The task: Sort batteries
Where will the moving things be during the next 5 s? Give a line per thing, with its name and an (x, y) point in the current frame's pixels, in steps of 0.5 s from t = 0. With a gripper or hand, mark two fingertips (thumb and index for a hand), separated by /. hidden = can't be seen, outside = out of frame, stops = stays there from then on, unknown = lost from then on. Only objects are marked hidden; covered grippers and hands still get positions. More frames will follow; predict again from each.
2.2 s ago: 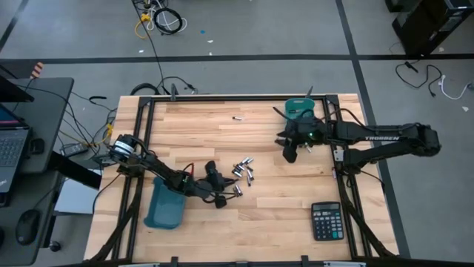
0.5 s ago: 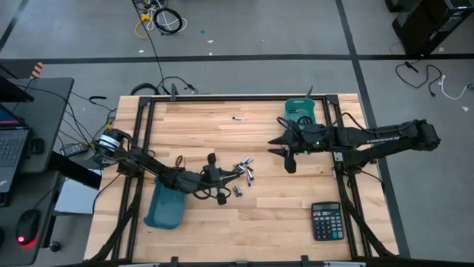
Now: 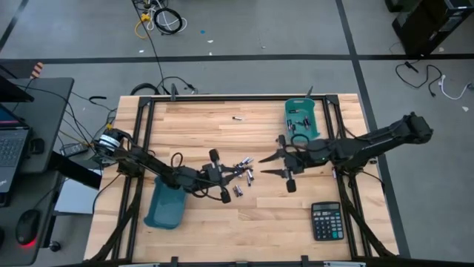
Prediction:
dark battery: (245, 170) (248, 171) (249, 168) (251, 166) (252, 166) hidden hidden hidden hidden (294, 129) (294, 129)
robot's left gripper: (244, 169)/(244, 170) (247, 170)/(247, 171) (247, 169)/(247, 170) (248, 165)/(248, 166) (248, 168)/(249, 170) (245, 159)/(248, 168) (239, 151)/(244, 159) (249, 142)/(251, 151) (249, 132)/(250, 141) (241, 122)/(243, 130) (235, 137)/(235, 144)
robot's right gripper: (261, 171)/(260, 163) (254, 172)/(253, 163) (254, 171)/(253, 163) (253, 167)/(253, 162) (253, 166)/(253, 165) (255, 159)/(255, 158) (279, 122)/(279, 121) (290, 113)/(291, 113) (296, 114)/(296, 113) (294, 114)/(295, 113) (291, 111)/(294, 109)

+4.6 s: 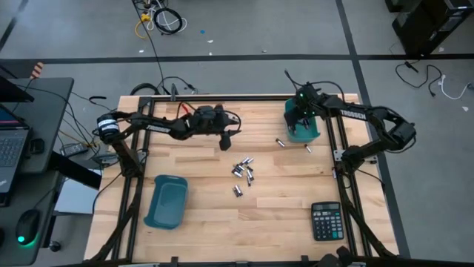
silver battery: (239, 190) (239, 190) (239, 190) (239, 190) (239, 190) (239, 190) (240, 190) (240, 190) (241, 191) (242, 186) (241, 180)
robot's left gripper: (239, 124)/(241, 131) (235, 143)/(235, 150) (230, 164)/(227, 170) (231, 176)/(226, 182) (232, 187)/(228, 192) (235, 188)/(232, 194) (235, 189)/(231, 194) (236, 188)/(233, 194) stops
robot's right gripper: (293, 113)/(295, 112) (289, 111)/(292, 109) (283, 113)/(286, 111) (282, 114)/(284, 112) (283, 116)/(285, 113) (285, 120)/(287, 118) (283, 119)/(285, 117) (282, 118)/(284, 115) (282, 113)/(284, 110) (280, 117)/(282, 114) (278, 122)/(280, 118)

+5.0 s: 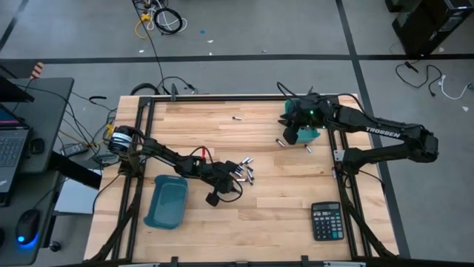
dark battery: (237, 191) (237, 191) (237, 191) (236, 191) (237, 191) (238, 191) (237, 191) (242, 188) (248, 174) (254, 159) (255, 161)
robot's left gripper: (236, 191)/(235, 191) (236, 189)/(235, 193) (236, 189)/(235, 192) (236, 189)/(234, 192) (237, 190)/(236, 193) (236, 190)/(236, 191) (236, 190)/(236, 190) (240, 188)/(239, 188) (248, 167)/(248, 168) (251, 157)/(251, 157) (252, 159)/(252, 160)
robot's right gripper: (278, 122)/(280, 118) (278, 122)/(280, 119) (278, 122)/(280, 119) (278, 122)/(279, 119) (277, 123)/(279, 120) (277, 124)/(278, 120) (277, 124)/(278, 120) (276, 126)/(278, 122) (267, 137)/(267, 133) (262, 154)/(261, 149) (266, 163)/(266, 156)

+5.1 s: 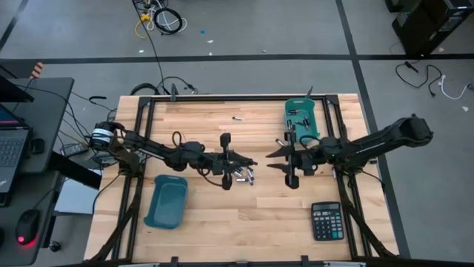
dark battery: (255, 163) (256, 160) (255, 157) (255, 156) (256, 156) (256, 156) (256, 154) (258, 152) stops
robot's left gripper: (252, 160)/(252, 161) (253, 159)/(253, 160) (252, 155)/(252, 156) (252, 155)/(253, 155) (253, 155)/(253, 156) (253, 154)/(253, 155) (254, 152)/(254, 153) (256, 151)/(256, 152) stops
robot's right gripper: (267, 165)/(267, 158) (258, 164)/(259, 156) (258, 164)/(259, 156) (260, 160)/(261, 152) (260, 160)/(261, 152) (260, 160)/(261, 152) (259, 157)/(260, 148) (259, 157)/(259, 148) (258, 157)/(259, 149) (258, 156)/(259, 149) (258, 151)/(258, 150)

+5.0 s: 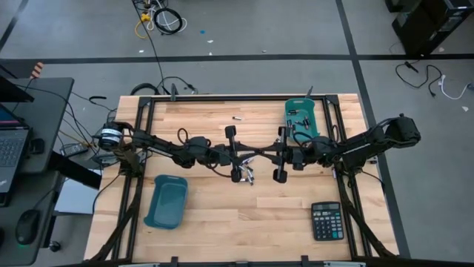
dark battery: (261, 152) (262, 131) (287, 110) hidden hidden hidden hidden hidden hidden hidden hidden
robot's left gripper: (258, 150)/(259, 153) (253, 135)/(256, 145) (248, 132)/(252, 142) (248, 132)/(252, 142) (248, 132)/(252, 142) (248, 134)/(253, 143) (247, 134)/(251, 143) (243, 137)/(247, 146) (236, 165)/(234, 174) (236, 161)/(234, 169) (236, 162)/(235, 169)
robot's right gripper: (258, 151)/(258, 150) (263, 130)/(263, 129) (289, 108)/(290, 107) (295, 118)/(296, 118) (297, 118)/(300, 117) (284, 97)/(286, 95) (278, 124)/(278, 124) (279, 145)/(279, 145) stops

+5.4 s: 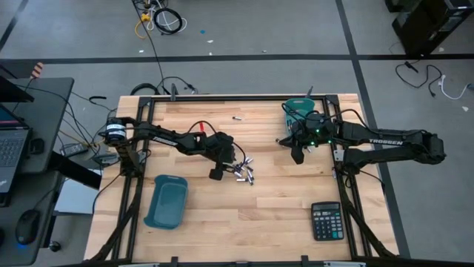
gloved hand: outside outside outside outside outside (266, 30)/(269, 34) (264, 46)/(266, 49) outside outside outside outside
robot's left gripper: (236, 161)/(234, 168) (235, 162)/(234, 169) (236, 163)/(234, 170) (234, 165)/(232, 172) (235, 164)/(234, 171) (237, 162)/(235, 167) (238, 163)/(237, 165) (240, 164)/(239, 166) (240, 167)/(239, 169) stops
robot's right gripper: (279, 143)/(279, 143) (279, 143)/(279, 143) (279, 142)/(279, 142) (279, 142)/(279, 142) (280, 135)/(280, 135) stops

